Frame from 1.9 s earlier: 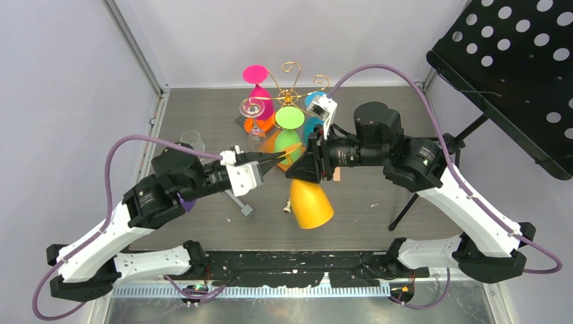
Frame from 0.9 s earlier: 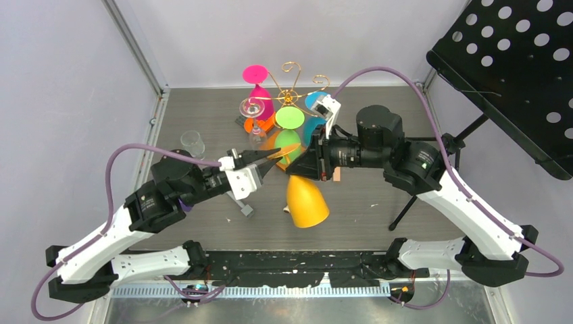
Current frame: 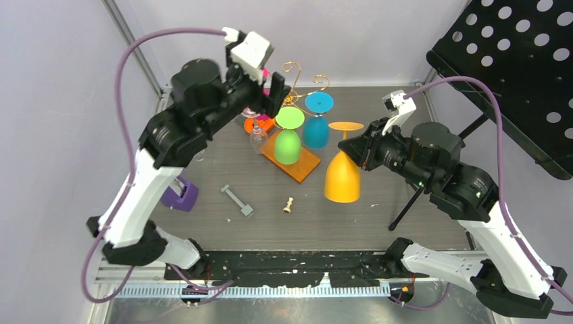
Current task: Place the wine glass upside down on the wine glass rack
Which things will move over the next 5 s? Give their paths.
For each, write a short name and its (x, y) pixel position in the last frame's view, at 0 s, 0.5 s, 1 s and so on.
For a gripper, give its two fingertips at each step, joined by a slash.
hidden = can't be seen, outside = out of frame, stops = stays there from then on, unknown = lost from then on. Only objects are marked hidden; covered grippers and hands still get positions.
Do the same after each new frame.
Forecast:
orange plastic wine glass: (344, 168) (351, 167) (351, 168) (352, 168) (354, 166) (362, 163) (365, 169) (364, 170) (365, 159) (367, 139) (369, 139)
robot's left gripper: (265, 69)/(290, 86) (281, 89)/(300, 97) (282, 89)/(297, 96) (281, 87)/(294, 92) (258, 77)/(277, 83) (238, 162)/(253, 170) (254, 173)/(270, 181) (259, 163)/(274, 174) (234, 153)/(247, 160) (230, 96)/(251, 102) (279, 73)/(301, 85)
robot's right gripper: (342, 143)/(344, 142) (351, 143)/(353, 143) (353, 142)/(355, 142) (352, 145)/(354, 144) (353, 144)/(355, 144) (366, 136)/(368, 136) (365, 145)/(367, 144) (365, 147)/(367, 146) (365, 138)/(368, 137) (367, 113)/(369, 112) (368, 116)/(371, 115)

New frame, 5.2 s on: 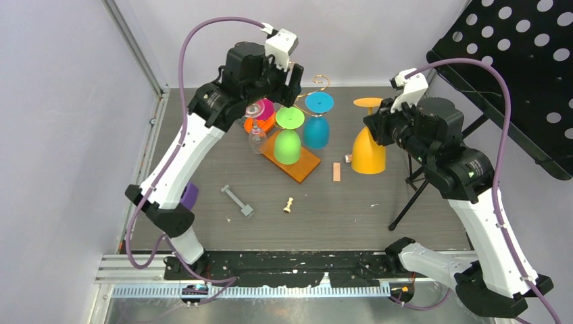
orange plastic wine glass: (369, 141) (368, 143) (368, 145) (367, 147) (368, 148) (369, 151) (368, 152) (369, 153) (370, 152) (376, 146) (376, 133)
gold wire rack with wooden base: (290, 124) (290, 124) (290, 124) (290, 124) (290, 123) (292, 123) (290, 124) (289, 125) (291, 127) (296, 128) (306, 131)
green plastic wine glass: (288, 136) (288, 136) (288, 136) (288, 136) (288, 136) (288, 134) (281, 136) (277, 140) (274, 141) (277, 141) (284, 145)
blue plastic wine glass: (317, 121) (317, 121) (317, 121) (317, 121) (317, 121) (319, 121) (314, 126) (308, 130) (306, 135) (310, 138) (319, 150)
pink plastic wine glass: (260, 93) (260, 93) (260, 93) (260, 93) (260, 93) (262, 92) (263, 90) (264, 90) (269, 90) (275, 91) (291, 93)
slim clear wine glass: (255, 125) (255, 125) (255, 125) (255, 125) (256, 125) (257, 123) (250, 122) (249, 121) (250, 120) (255, 116) (266, 108)
robot's left gripper: (279, 77)/(300, 89) (280, 86)/(297, 94) (283, 85)/(296, 92) (286, 89)/(296, 94) (289, 92)/(295, 95) (293, 93)/(294, 94) (292, 97)/(293, 98) (290, 100)/(290, 102) (293, 100)/(293, 102) (300, 102)/(300, 104) (312, 107)/(312, 109)
robot's right gripper: (368, 118)/(371, 118) (367, 122)/(370, 121) (367, 124)/(369, 123) (367, 124)/(369, 124) (367, 125)/(370, 125) (368, 127)/(370, 127) (366, 129)/(369, 129) (366, 130)/(368, 129) (366, 130)/(368, 129) (375, 125)/(377, 124) (374, 113)/(376, 113)

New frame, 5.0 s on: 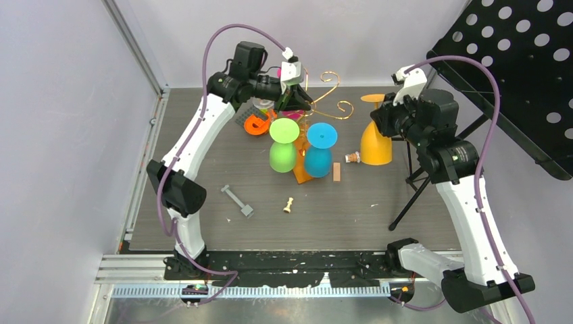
orange plastic wine glass: (376, 135) (372, 117) (361, 116) (357, 112) (352, 115) (347, 119) (341, 124) (340, 130) (342, 133) (344, 129) (345, 122)
blue plastic wine glass: (319, 150) (318, 151) (315, 154) (314, 155) (314, 155) (311, 156) (308, 157) (306, 158) (307, 156) (310, 153) (312, 151)
pink plastic wine glass: (291, 93) (293, 93) (294, 93) (295, 93) (295, 93) (299, 93) (305, 93) (310, 93) (307, 92) (305, 91) (303, 90)
robot's right gripper: (375, 113)/(377, 113) (370, 102)/(372, 101) (355, 105)/(357, 103) (352, 104)/(354, 102) (350, 106)/(352, 105) (345, 112)/(346, 110) (338, 117)/(339, 115) (337, 122)/(337, 120) (338, 131)/(339, 129) (347, 116)/(348, 115) (342, 114)/(348, 107)

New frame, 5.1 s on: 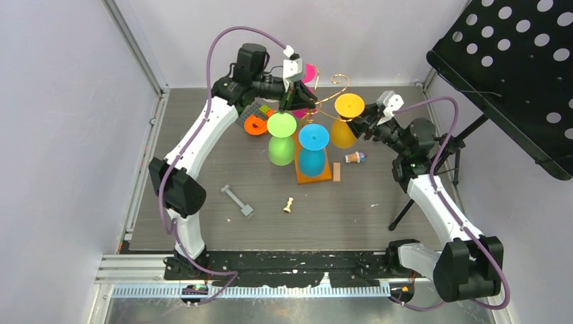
green plastic wine glass: (281, 139) (285, 137) (286, 134) (281, 134) (280, 133) (282, 130) (283, 128) stops
blue plastic wine glass: (312, 150) (316, 148) (319, 141) stops
robot's left gripper: (317, 105)/(317, 107) (320, 103)/(320, 105) (319, 98)/(320, 100) (317, 94)/(318, 101) (316, 93)/(318, 101) (316, 91)/(318, 101) (316, 87)/(319, 101) (314, 82)/(319, 97) (316, 80)/(323, 97) (315, 74)/(324, 92) (311, 62)/(323, 84)
robot's right gripper: (342, 115)/(349, 106) (348, 123)/(366, 107) (362, 131)/(385, 115) (365, 140)/(388, 124) (363, 141)/(387, 126) (362, 143)/(385, 127) stops

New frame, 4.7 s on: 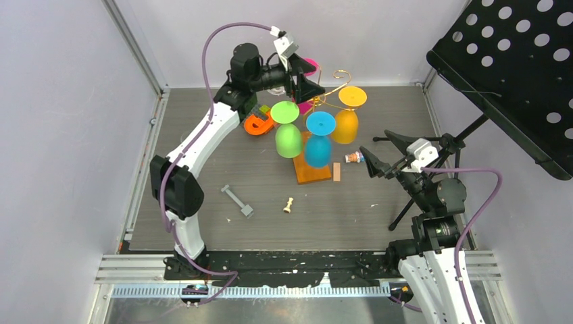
robot's left gripper: (315, 70)/(325, 89) (300, 58)/(315, 81) (254, 99)/(277, 110) (209, 144)/(237, 143) (188, 137)/(214, 133) (193, 132)/(214, 129) (197, 135)/(213, 133) (196, 133)/(208, 131) (198, 138)/(208, 136) (198, 141)/(205, 140) (199, 142)/(202, 141)
robot's right gripper: (362, 145)/(384, 130) (363, 145)/(387, 130) (373, 138)/(398, 128) (378, 145)/(401, 141) (373, 149)/(395, 146) (373, 150)/(395, 147) (371, 151)/(393, 148) stops

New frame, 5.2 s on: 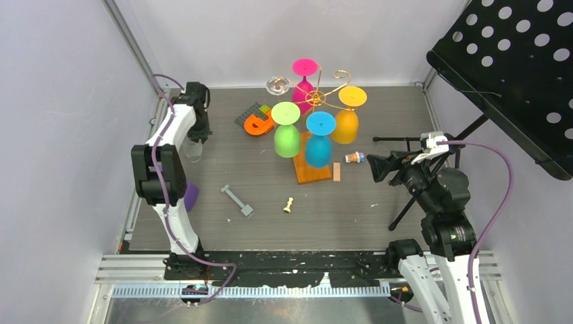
clear ribbed wine glass: (192, 148) (194, 146) (192, 136) (198, 124) (196, 80) (202, 67) (209, 68) (212, 74) (213, 74) (212, 77) (211, 80)
robot's left gripper: (200, 142)/(201, 142) (202, 144)/(202, 144) (195, 133)/(196, 133) (200, 131)/(201, 131) (196, 87)/(196, 87) (198, 69)/(199, 70) (209, 98)/(210, 100) (212, 99)/(213, 101) (215, 100)/(215, 102) (213, 104)/(213, 105) (212, 106)/(213, 108)
robot's right gripper: (369, 155)/(390, 151) (370, 155)/(392, 151) (390, 135)/(416, 131) (368, 116)/(376, 112) (375, 74)/(361, 79) (306, 45)/(289, 64) (272, 35)/(252, 58) (263, 42)/(244, 63) (254, 46)/(238, 63) (252, 51)/(238, 65) (250, 54)/(242, 61)

